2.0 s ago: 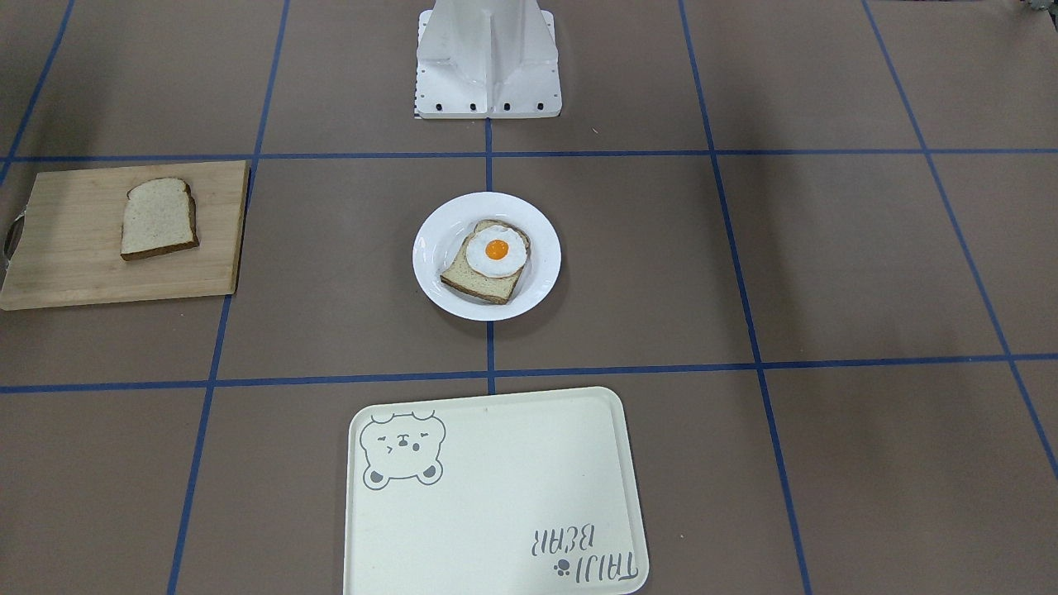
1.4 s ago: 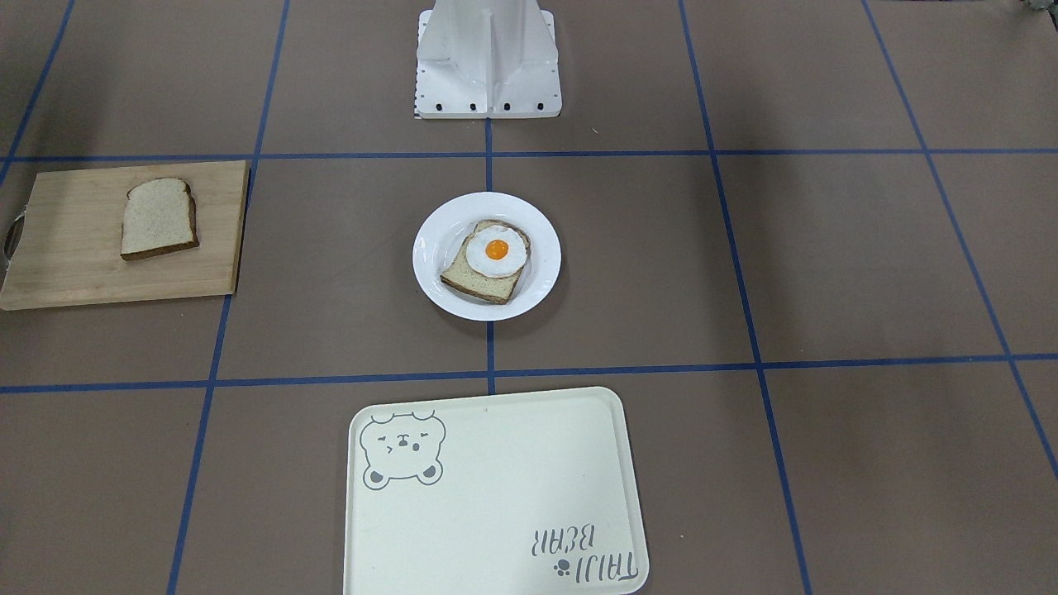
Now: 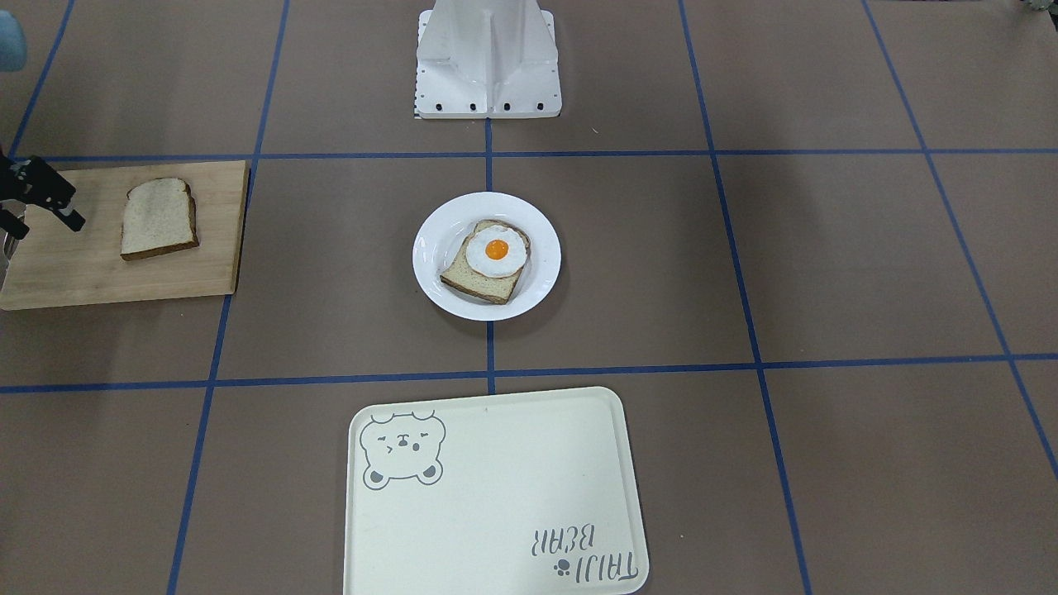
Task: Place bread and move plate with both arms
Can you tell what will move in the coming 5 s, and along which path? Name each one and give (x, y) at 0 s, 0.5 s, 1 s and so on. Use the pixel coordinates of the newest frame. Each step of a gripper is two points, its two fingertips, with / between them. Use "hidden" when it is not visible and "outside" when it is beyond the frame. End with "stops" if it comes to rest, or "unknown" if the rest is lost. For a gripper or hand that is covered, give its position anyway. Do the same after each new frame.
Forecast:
plain bread slice: (159, 218) (159, 218) (159, 218) (159, 218) (161, 218) (168, 217) (180, 214) (256, 226) (349, 241) (415, 250) (460, 254)
robot's right gripper: (78, 228)/(25, 236) (131, 232)/(91, 235) (134, 228)/(107, 230) (141, 225)/(115, 227) (134, 225)/(129, 226) (133, 220)/(132, 220) (142, 213)/(141, 213) (179, 209)/(178, 210) (278, 229)/(278, 230) (421, 236)/(420, 237) (464, 237)/(463, 237)

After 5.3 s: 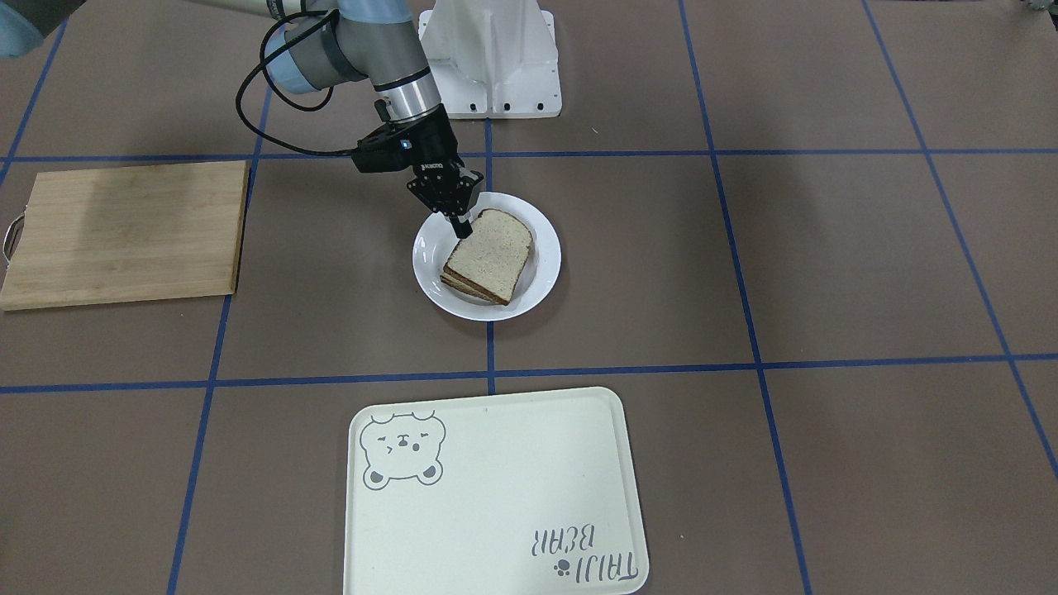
robot's left gripper: outside outside outside outside (1022, 238)/(961, 205) (807, 234)/(764, 204) (656, 254)/(617, 234) (602, 266)/(569, 252) (562, 259)/(546, 251) stops
robot's right gripper: (467, 239)/(466, 239) (459, 244)/(437, 244) (351, 292)/(291, 288) (144, 306)/(69, 311) outside outside outside outside stops

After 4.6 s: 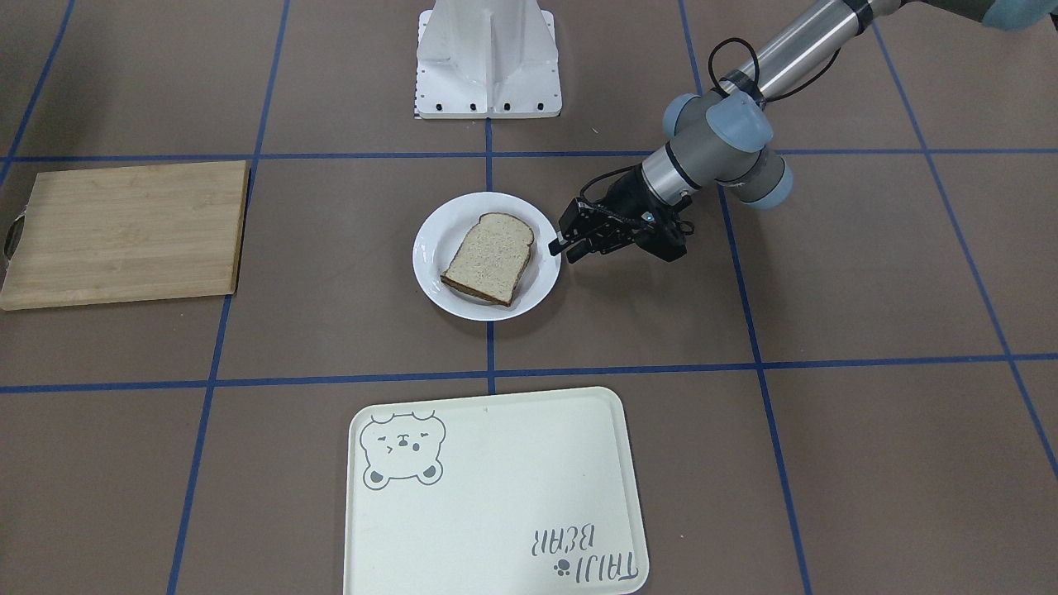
plain bread slice: (491, 258) (491, 258) (487, 257) (472, 253) (460, 274) (465, 343) (475, 412) (485, 481) (488, 502) stops
round white plate: (486, 256) (486, 256) (482, 255) (471, 253) (458, 273) (461, 340) (469, 407) (477, 474) (479, 496) stops
bread slice with fried egg: (486, 261) (486, 261) (482, 260) (471, 258) (460, 278) hidden hidden hidden hidden hidden hidden
robot's left gripper: (565, 260)/(549, 253) (555, 255)/(540, 248) (544, 248)/(533, 243) (529, 241)/(526, 240) (510, 248)/(508, 247) (536, 319)/(535, 319) (541, 421)/(540, 422) (525, 433)/(523, 434) (576, 387)/(544, 392) (705, 307)/(643, 303) (918, 252)/(837, 242)

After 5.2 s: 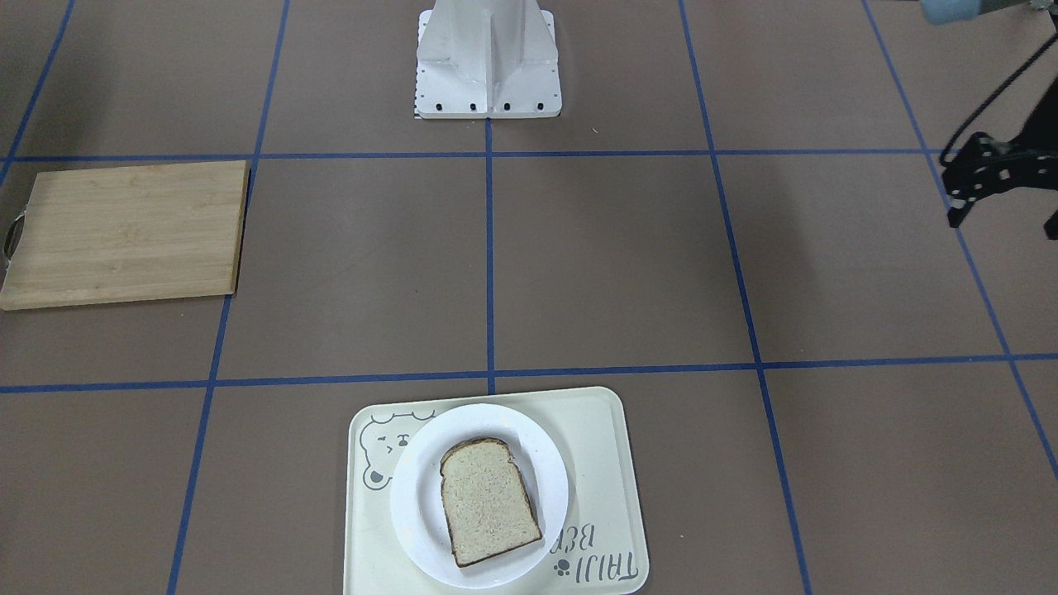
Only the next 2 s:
robot's left gripper: (1024, 241)/(938, 229) outside/(1056, 217) outside outside outside

